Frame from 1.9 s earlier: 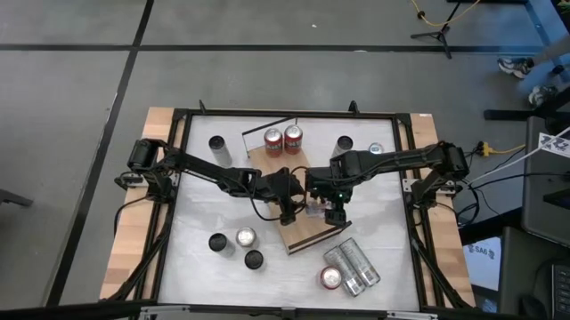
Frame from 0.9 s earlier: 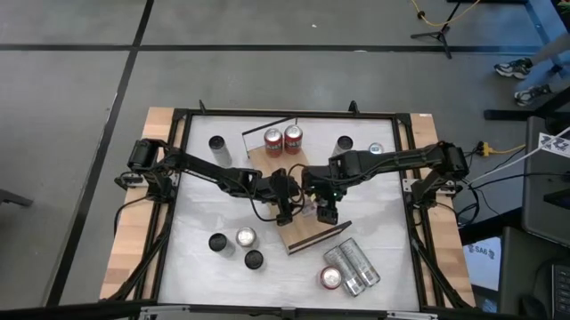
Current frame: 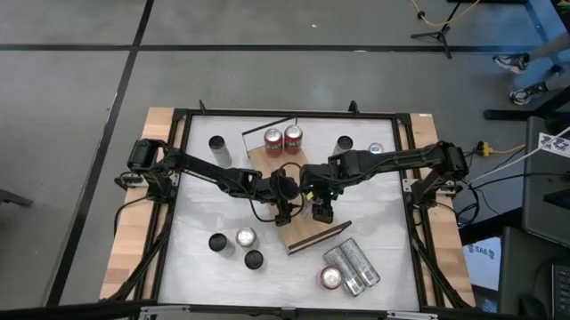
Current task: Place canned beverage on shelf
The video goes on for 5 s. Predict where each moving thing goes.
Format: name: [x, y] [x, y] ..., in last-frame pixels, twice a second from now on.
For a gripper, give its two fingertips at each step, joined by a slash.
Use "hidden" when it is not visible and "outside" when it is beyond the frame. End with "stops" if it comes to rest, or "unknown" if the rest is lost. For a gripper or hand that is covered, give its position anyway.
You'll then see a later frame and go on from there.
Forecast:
robot's left gripper: [298, 195]/[299, 206] [295, 192]/[297, 203] [285, 183]/[286, 194] [271, 179]/[272, 190] stops
robot's right gripper: [314, 212]/[316, 195] [314, 212]/[317, 195] [313, 211]/[316, 194] [312, 212]/[315, 195] [312, 212]/[315, 195] [312, 214]/[315, 193] [313, 213]/[315, 190] [326, 209]/[311, 188] [322, 209]/[301, 194] stops

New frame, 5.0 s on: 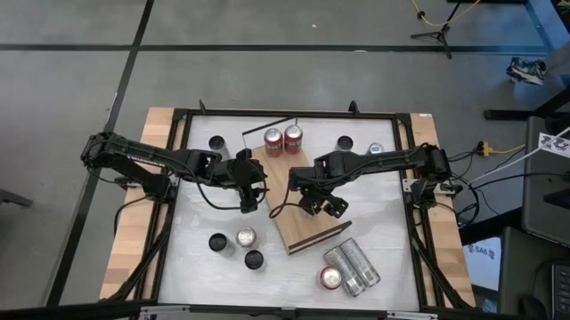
silver beverage can: [306, 207] [306, 207] [306, 206] [305, 206] [304, 205] [302, 193] [300, 170] [298, 164] [297, 160] [299, 159] [303, 157]
robot's left gripper: [268, 177]/[269, 189] [268, 177]/[269, 189] [268, 178]/[269, 190] [257, 178]/[259, 191] [253, 176]/[255, 189] [253, 176]/[254, 188] [253, 173]/[255, 185] stops
robot's right gripper: [322, 210]/[303, 194] [320, 210]/[302, 194] [320, 210]/[302, 194] [319, 208]/[301, 192] [317, 207]/[303, 193] [312, 198]/[302, 183] [309, 179]/[307, 162] [301, 163]/[305, 148] stops

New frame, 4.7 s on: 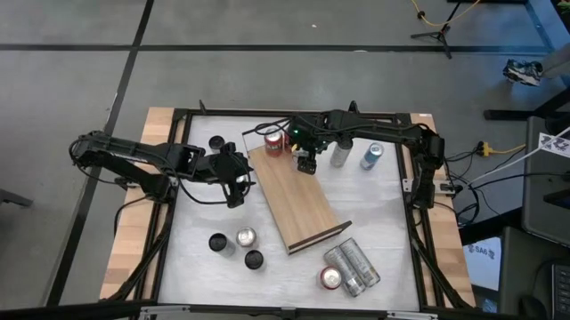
robot's left gripper: [254, 171]/[256, 183] [254, 171]/[256, 183] [254, 171]/[256, 183] [254, 171]/[256, 183] [254, 171]/[256, 183] [255, 174]/[259, 196] [276, 204]/[272, 231] [263, 221]/[256, 248] [250, 225]/[247, 250] stops
robot's right gripper: [301, 162]/[305, 144] [297, 160]/[302, 143] [302, 155]/[307, 136] [325, 167]/[330, 147] [334, 191]/[337, 170] [331, 196]/[334, 175] stops

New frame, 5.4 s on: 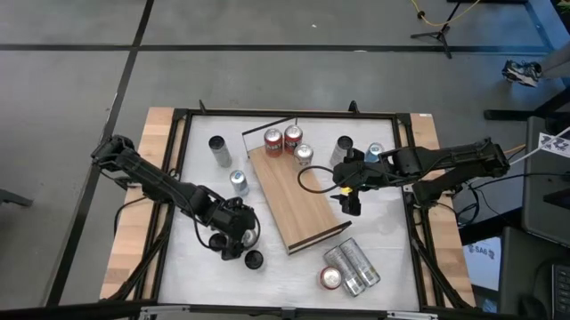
silver beverage can: [248, 238] [248, 239] [248, 240] [249, 238] [252, 229] [258, 210] [264, 192] [269, 177] [271, 178] stops
robot's left gripper: [248, 225]/[248, 249] [248, 228]/[248, 252] [248, 228]/[249, 250] [249, 230]/[249, 247] [251, 221]/[252, 238] [255, 203]/[257, 218] [268, 181]/[271, 195] [268, 171]/[273, 184] stops

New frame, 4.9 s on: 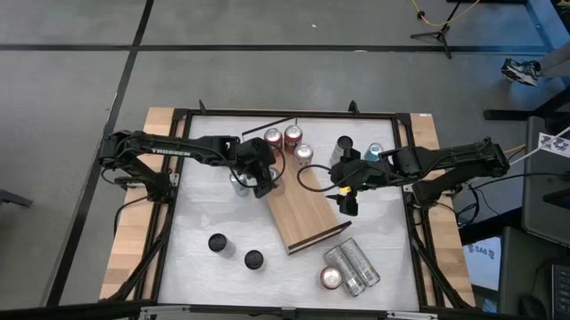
robot's left gripper: [271, 170]/[276, 185] [270, 167]/[276, 182] [270, 166]/[276, 182] [270, 166]/[276, 182] [268, 159]/[277, 178] [272, 153]/[281, 172] [269, 151]/[280, 168] [267, 154]/[279, 172] [268, 156]/[281, 174] [267, 152]/[281, 170] [262, 155]/[277, 172]

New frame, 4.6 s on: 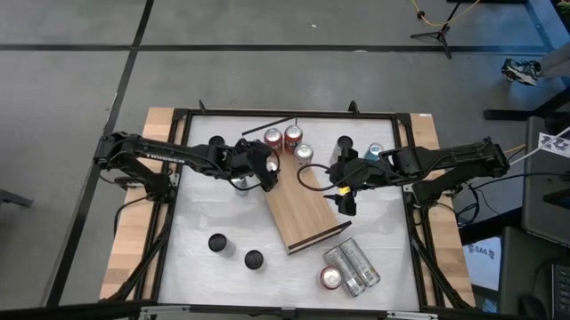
silver beverage can: [271, 170] [270, 171] [271, 173] [276, 181] [275, 186] stops
robot's left gripper: [264, 153]/[279, 170] [263, 158]/[277, 175] [266, 162]/[275, 176] [279, 174]/[280, 189] [279, 177]/[277, 192] [280, 175]/[277, 193] stops

